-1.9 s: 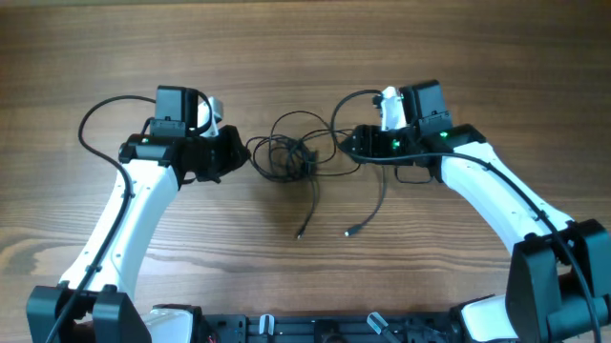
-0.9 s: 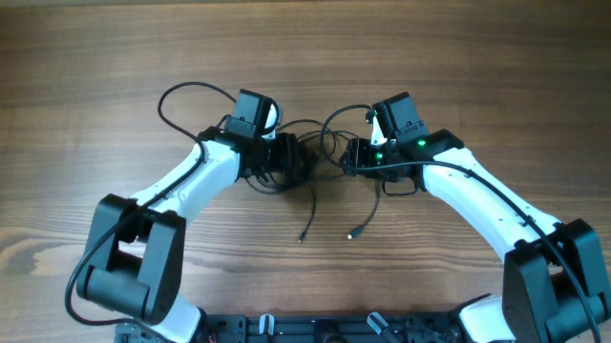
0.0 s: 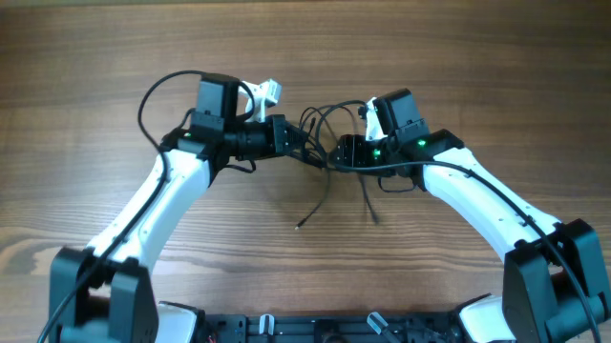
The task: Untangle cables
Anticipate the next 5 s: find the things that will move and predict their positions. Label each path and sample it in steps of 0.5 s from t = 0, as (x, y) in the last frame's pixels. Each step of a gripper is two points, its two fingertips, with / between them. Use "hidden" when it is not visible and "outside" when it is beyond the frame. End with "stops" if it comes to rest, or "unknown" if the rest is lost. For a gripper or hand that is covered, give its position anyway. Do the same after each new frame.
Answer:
short thick black cable: (336, 154) (342, 155) (330, 149) (297, 93) (278, 102) (279, 104) (278, 103) (278, 108) (272, 115) (259, 123) (256, 121)
thin black cable: (323, 144) (323, 148) (311, 148) (296, 115) (281, 142) (284, 146) (284, 144) (282, 146) (282, 154) (280, 165) (273, 164)
long coiled black cable: (319, 162) (334, 167) (324, 174) (314, 171) (307, 179) (310, 179) (310, 179) (306, 179) (306, 184) (307, 192) (303, 190)
robot's left gripper: (306, 138)/(306, 138) (314, 135)/(314, 135) (315, 118)/(315, 118) (286, 66)/(286, 66) (279, 109)/(279, 109) (287, 108)/(287, 108) (291, 106)/(291, 106) (291, 109)/(291, 108) (295, 111)/(295, 111) (239, 127)/(239, 127) (262, 127)/(262, 127)
robot's right gripper: (330, 157)/(356, 161) (315, 158)/(337, 160) (306, 167)/(324, 172) (312, 181)/(331, 189) (295, 143)/(311, 146) (292, 140)/(306, 151) (295, 132)/(306, 151) (306, 129)/(310, 136) (310, 127)/(310, 128) (368, 172)/(369, 172) (312, 136)/(327, 144)

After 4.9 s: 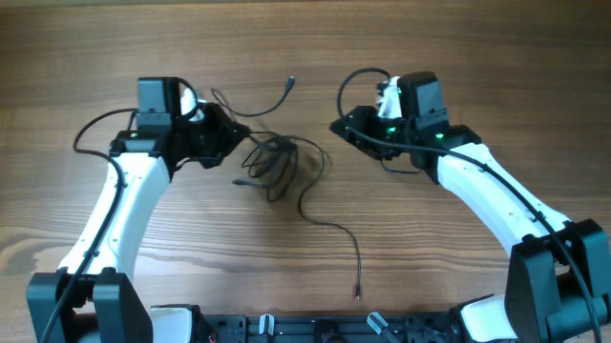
short thick black cable: (254, 122) (266, 120) (273, 119) (257, 122) (243, 119) (256, 121) (258, 123) (252, 136) (251, 139) (250, 136) (278, 122)
thin black cable: (271, 165) (281, 159) (290, 158) (302, 158) (289, 141) (296, 149) (292, 154) (313, 163) stops
long coiled black cable: (302, 191) (308, 190) (314, 191) (329, 191) (324, 178) (324, 179) (327, 181) (337, 188) (339, 190) (337, 190) (333, 187)
robot's left gripper: (249, 130)/(249, 130) (285, 118)/(285, 118) (291, 123)/(291, 123) (229, 131)/(229, 131) (211, 156)/(222, 135) (254, 159)/(272, 151) (261, 156)/(273, 152) (254, 161)/(254, 161) (254, 165)/(279, 160) (286, 162)/(287, 162) (310, 104)/(310, 104)
robot's right gripper: (328, 127)/(343, 137) (289, 160)/(304, 168) (304, 149)/(306, 150) (354, 168)/(355, 168) (305, 132)/(305, 132) (294, 132)/(294, 132) (288, 123)/(288, 123) (395, 156)/(415, 169) (335, 162)/(359, 169) (326, 168)/(352, 175) (307, 140)/(331, 137)

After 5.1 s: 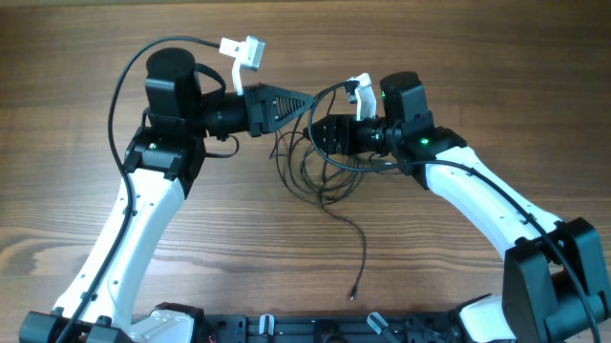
short thick black cable: (284, 119) (251, 91) (239, 78) (253, 86) (260, 87) (266, 83) (274, 80) (293, 138) (366, 152) (490, 161) (541, 163)
robot's left gripper: (311, 102)/(311, 102) (260, 56)/(260, 56) (207, 12)/(207, 12) (244, 11)/(244, 11) (243, 6)/(243, 6) (266, 16)/(266, 16) (261, 30)/(261, 30) (254, 61)/(266, 43) (185, 91)/(195, 74) (187, 103)/(196, 89) (178, 124)/(191, 110)
robot's right gripper: (305, 132)/(328, 130) (295, 129)/(310, 126) (311, 147)/(337, 147) (291, 161)/(321, 139) (257, 149)/(279, 113) (254, 109)/(289, 83) (270, 77)/(282, 71) (283, 117)/(284, 117) (374, 118)/(375, 119) (549, 98)/(549, 98) (558, 125)/(561, 129)

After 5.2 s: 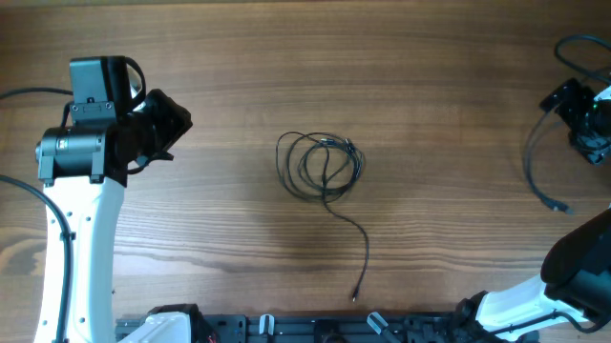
short thick black cable: (542, 162) (546, 158) (561, 167) stops
thin black cable: (314, 165) (314, 165) (314, 165) (314, 165) (314, 165) (314, 164) (312, 157) (274, 120) (227, 145) (251, 161) (251, 167)
robot's left gripper: (174, 127)/(187, 113) (173, 127)/(186, 114) (173, 128)/(186, 115) (174, 136)/(194, 119) (200, 170)/(228, 155) (262, 153)/(286, 150) (282, 136)/(282, 136) (218, 60)/(218, 60) (90, 106)/(90, 106) (173, 153)/(173, 153) (188, 170)/(190, 168)
robot's right gripper: (543, 106)/(575, 142) (537, 159)/(571, 199) (504, 136)/(531, 175) (495, 133)/(531, 165) (371, 142)/(415, 144) (366, 144)/(411, 148) (363, 143)/(408, 148) (326, 153)/(369, 152) (314, 160)/(357, 161) (289, 163)/(328, 166) (286, 181)/(317, 186)

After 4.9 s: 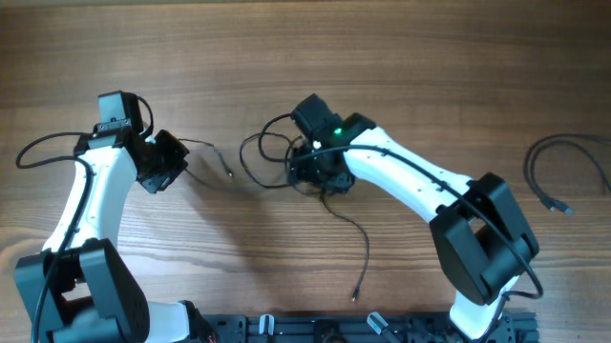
thin black cable: (250, 167) (254, 170) (245, 170) (245, 170) (245, 170) (245, 170) (247, 165) (275, 146) (365, 110) (475, 100) (417, 67)
long coiled black cable: (330, 186) (330, 186) (330, 186) (330, 186) (330, 186) (330, 186) (330, 186) (330, 186) (336, 184) (361, 177) (368, 176)
robot's left gripper: (184, 168)/(186, 165) (200, 173)/(204, 168) (146, 205)/(168, 170) (143, 209)/(166, 174) stops
robot's right gripper: (292, 179)/(323, 185) (277, 179)/(305, 184) (283, 198)/(304, 163) (261, 182)/(276, 138) (247, 191)/(257, 151) (252, 200)/(262, 162) (256, 193)/(261, 181) (247, 161)/(247, 161) (430, 0)/(431, 0) outside (454, 1)/(454, 1)

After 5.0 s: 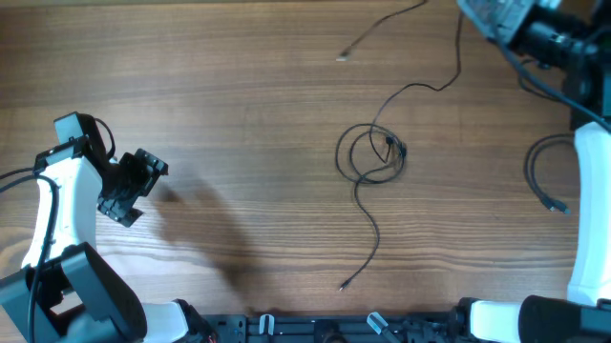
thin black cable: (417, 67) (434, 64) (522, 63) (551, 111) (551, 124) (549, 123) (550, 120) stops
long coiled black cable: (368, 176) (368, 176) (368, 176) (368, 176) (368, 176) (368, 176) (368, 176) (368, 176) (366, 176) (359, 168) (373, 142)
robot's left gripper: (143, 211)/(166, 175) (143, 211)/(166, 175) (143, 211)/(166, 175) (143, 211)/(166, 175) (143, 211)/(166, 176) (143, 212)/(166, 176) (173, 193)/(204, 164) (190, 193)/(224, 169) (205, 191)/(241, 170) stops
robot's right gripper: (454, 1)/(454, 1) outside outside outside (595, 79)/outside (522, 71)/(563, 97) (411, 116)/(450, 122) (377, 170)/(408, 176) (389, 176)/(393, 177) (361, 98)/(361, 98) (433, 45)/(434, 45)

